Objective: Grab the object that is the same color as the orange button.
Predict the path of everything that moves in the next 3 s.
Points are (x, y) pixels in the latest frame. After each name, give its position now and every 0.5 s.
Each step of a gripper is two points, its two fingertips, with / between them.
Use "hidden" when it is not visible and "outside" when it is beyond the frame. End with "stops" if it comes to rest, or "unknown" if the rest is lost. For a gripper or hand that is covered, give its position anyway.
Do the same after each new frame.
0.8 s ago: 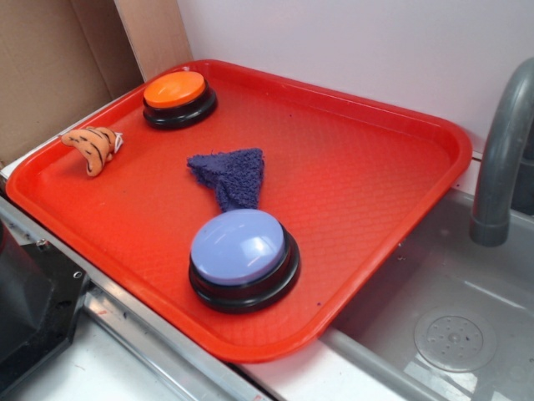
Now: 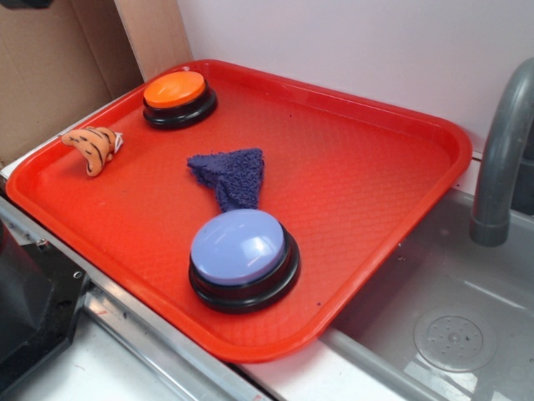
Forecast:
orange striped plush toy: (93, 148) (93, 148) (93, 148) (92, 136) (91, 116) (91, 96) (90, 84)
robot's right gripper: outside/(42, 11) (8, 58)/(69, 51) (30, 115)/(88, 100) (70, 150)/(122, 132) (88, 149)/(124, 134) (90, 142)/(120, 134) (109, 68)/(143, 63)

